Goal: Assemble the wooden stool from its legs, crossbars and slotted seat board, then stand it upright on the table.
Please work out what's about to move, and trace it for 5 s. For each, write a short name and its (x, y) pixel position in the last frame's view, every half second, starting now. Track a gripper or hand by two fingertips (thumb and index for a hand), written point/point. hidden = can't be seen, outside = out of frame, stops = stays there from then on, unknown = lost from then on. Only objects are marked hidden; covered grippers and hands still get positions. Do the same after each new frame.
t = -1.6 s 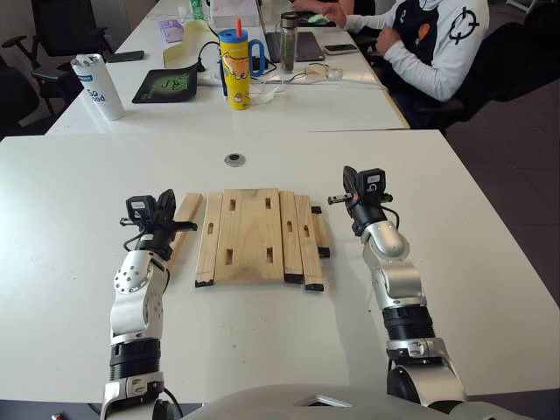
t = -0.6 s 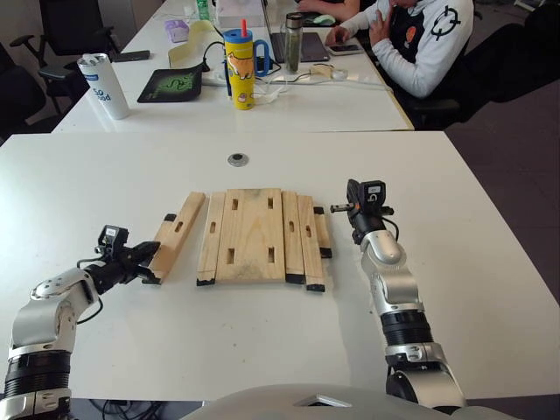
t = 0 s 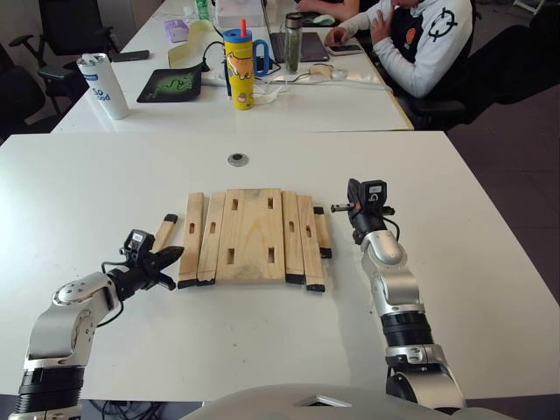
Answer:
short wooden crossbar with black ends: (160, 240) (159, 240) (159, 240) (160, 226) (162, 209) (246, 178) (272, 196) (276, 193) (289, 197) (304, 203) (316, 208)
left gripper: (181, 248)/(185, 249) (164, 248)/(175, 250) (146, 248)/(166, 251) (147, 235)/(164, 239) (151, 219)/(165, 223) (229, 191)/(244, 199) (257, 205)/(270, 215) (256, 200)/(270, 212) (231, 197)/(242, 206) (200, 195)/(207, 198) (175, 192)/(178, 191)
right gripper: (350, 178)/(354, 180) (350, 179)/(354, 181) (350, 180)/(354, 182) (342, 178)/(347, 178) (332, 175)/(338, 174) (284, 167)/(288, 171) (277, 163)/(283, 171) (285, 163)/(290, 171) (299, 171)/(305, 178) (316, 179)/(322, 186) (329, 187)/(335, 193)
hand on the right: (388, 12)/(380, 10) (383, 27)/(376, 29) (377, 42)/(372, 47) outside outside outside outside outside outside outside outside

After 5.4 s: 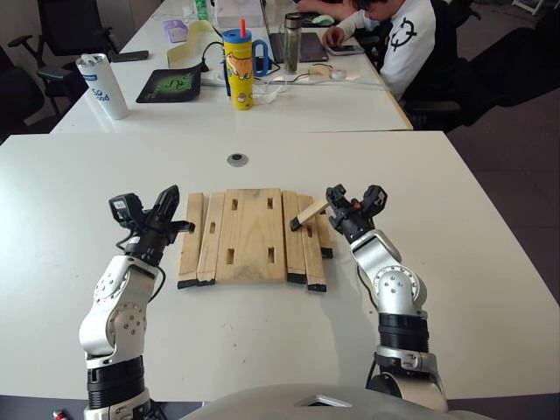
slotted wooden leg: (293, 237) (304, 230) (319, 227) stops
slotted wooden leg: (312, 242) (325, 240) (340, 236) (344, 235) (344, 235) (345, 235) stops
short wooden crossbar with black ends: (314, 210) (313, 202) (320, 199) stops
short wooden crossbar with black ends: (323, 232) hidden hidden hidden (352, 225) hidden hidden (353, 225) stops
left gripper: (173, 186)/(177, 186) (176, 185)/(179, 184) (178, 184)/(182, 184) (181, 186)/(185, 185) (183, 188)/(187, 187) (182, 189)/(186, 188) (181, 192)/(185, 190) (181, 194)/(185, 192) (183, 197)/(187, 195) stops
right gripper: (327, 189)/(333, 195) (322, 177)/(331, 178) (316, 189)/(327, 187) (324, 153)/(337, 151) (324, 96)/(336, 94) (306, 151)/(315, 150) (320, 190)/(330, 185) (330, 224)/(343, 215) (327, 239)/(344, 227) (323, 251)/(343, 236) (317, 248)/(337, 233)

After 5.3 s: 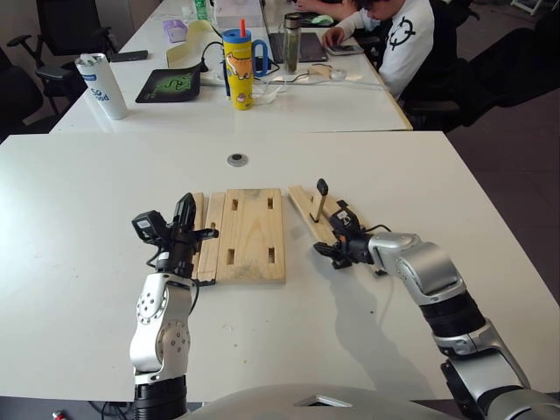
slotted wooden seat board: (251, 235) (251, 236) (250, 236) (250, 236) (250, 236) (250, 236) (250, 236) (248, 232) (248, 214) (259, 203) (259, 204)
slotted wooden leg: (318, 227) (311, 199) (288, 182) (270, 191) (267, 199) (243, 193) (183, 180) (159, 176) (162, 179) (178, 192) (185, 180)
short wooden crossbar with black ends: (320, 200) (319, 176) (303, 167) (294, 180) (295, 189) (270, 181) (202, 157) (175, 150) (181, 155) (205, 178) (218, 175)
left gripper: (187, 194)/(191, 192) (190, 190)/(194, 188) (218, 182)/(222, 178) (234, 178)/(238, 171) (233, 176)/(237, 169) (205, 174)/(208, 168) (137, 167)/(139, 160) (111, 166)/(112, 160) (115, 167)/(118, 161) (142, 172)/(147, 167) (155, 156)/(163, 150)
right gripper: (313, 246)/(333, 231) (310, 216)/(328, 204) (295, 205)/(310, 188) (287, 217)/(298, 194) (286, 225)/(297, 201) (286, 237)/(294, 211) (285, 266)/(285, 237) (273, 276)/(273, 246) (258, 257)/(265, 234) (259, 246)/(268, 229) (259, 249)/(268, 231)

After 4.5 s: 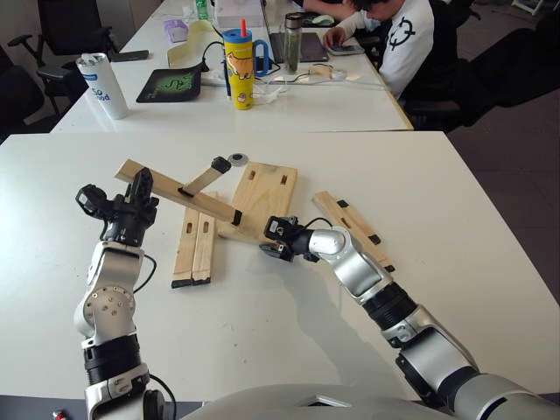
slotted wooden leg: (178, 192) (185, 180) (198, 177) (210, 176) (209, 179) stops
short wooden crossbar with black ends: (205, 178) (218, 175) (236, 180) (252, 186) (252, 189) stops
left gripper: (142, 172)/(147, 167) (155, 156)/(163, 150) (172, 155)/(188, 150) (185, 155)/(210, 150) (175, 129)/(206, 125) (132, 121)/(157, 115) (117, 174)/(137, 167) (172, 242)/(191, 243) (157, 242)/(176, 244) (156, 226)/(182, 230) (160, 248)/(185, 249)
right gripper: (259, 246)/(268, 229) (259, 249)/(268, 231) (268, 240)/(279, 220) (278, 232)/(291, 209) (284, 236)/(297, 213) (290, 216)/(307, 195) (314, 175)/(335, 160) (349, 141)/(370, 137) (349, 150)/(370, 146) stops

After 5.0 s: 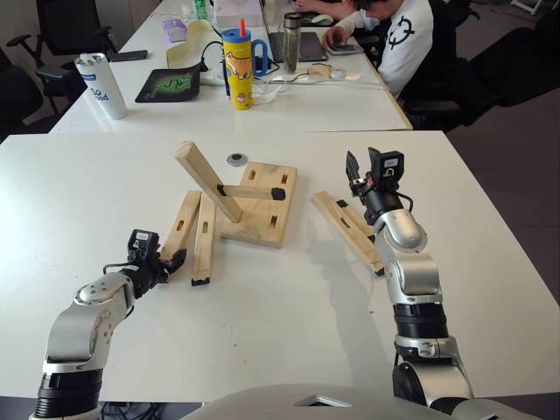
slotted wooden leg: (177, 236) (156, 184) (136, 131) (181, 28) (236, 53) (272, 87) (282, 104) (310, 98) (357, 87) (362, 104) (366, 121)
slotted wooden seat board: (261, 204) (261, 204) (261, 204) (261, 204) (261, 204) (261, 204) (261, 204) (261, 204) (261, 204) (268, 203) (276, 202)
slotted wooden leg: (209, 182) (209, 182) (209, 182) (209, 182) (209, 182) (209, 182) (209, 182) (209, 182) (209, 182) (231, 185) (253, 187)
short wooden crossbar with black ends: (252, 192) (252, 192) (252, 192) (252, 192) (252, 192) (252, 192) (252, 192) (252, 192) (252, 192) (272, 190) (291, 187)
left gripper: (160, 248)/(185, 249) (139, 203)/(164, 205) (117, 158)/(143, 161) (150, 60)/(186, 78) (199, 80)/(229, 102) (232, 114)/(256, 136) (242, 131)/(264, 152) (200, 92)/(229, 106) (130, 25)/(168, 30) (172, 88)/(203, 92) (213, 151)/(238, 154)
right gripper: (347, 150)/(368, 147) (356, 131)/(377, 128) (364, 112)/(386, 109) (296, 43)/(299, 58) (298, 17)/(296, 55) (299, 15)/(302, 59) (304, 32)/(310, 62) (337, 42)/(342, 61) (386, 45)/(391, 60) (388, 65)/(393, 78) (389, 84)/(395, 96)
hand on the left: (333, 42)/(326, 45) (333, 42)/(326, 45) (333, 42)/(326, 45) (333, 42)/(326, 45) outside outside outside outside (331, 42)/(324, 45) (334, 30)/(327, 30) (337, 18)/(331, 15)

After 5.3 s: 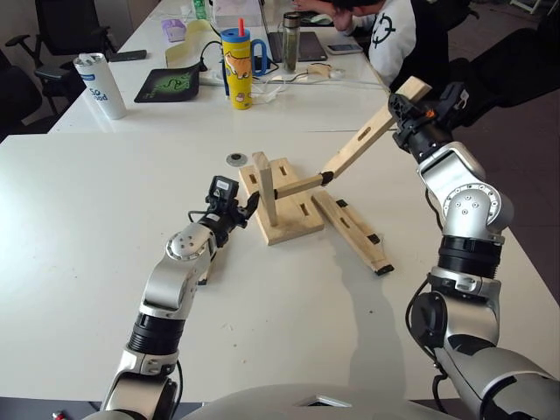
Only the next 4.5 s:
slotted wooden leg: (369, 131) (347, 155) (345, 162) (343, 164) (339, 166) (331, 166) (322, 164) (323, 165) (324, 166) (335, 165)
slotted wooden leg: (266, 189) (262, 191) (262, 191) (262, 191) (260, 192) (257, 193) (253, 191) (249, 179) (249, 179) (262, 177)
short wooden crossbar with black ends: (303, 186) (300, 186) (300, 186) (301, 186) (299, 186) (295, 185) (289, 183) (286, 178) (286, 178) (298, 177)
left gripper: (238, 189)/(259, 192) (212, 179)/(235, 182) (209, 173)/(232, 175) (210, 171)/(233, 172) (208, 164)/(232, 164) (204, 154)/(229, 154) (190, 158)/(214, 157) (146, 195)/(168, 191) (156, 160)/(178, 157) (214, 148)/(235, 148)
right gripper: (390, 95)/(396, 107) (359, 119)/(366, 130) (356, 127)/(364, 138) (352, 130)/(361, 139) (344, 136)/(355, 143) (332, 137)/(346, 142) (322, 136)/(338, 140) (323, 138)/(341, 140) (323, 139)/(340, 142) (335, 138)/(352, 141)
hand on the left: (339, 10)/(333, 6) (342, 10)/(336, 6) (343, 10)/(338, 6) (342, 24)/(336, 22) (332, 40)/(324, 43) (328, 44)/(319, 47) stops

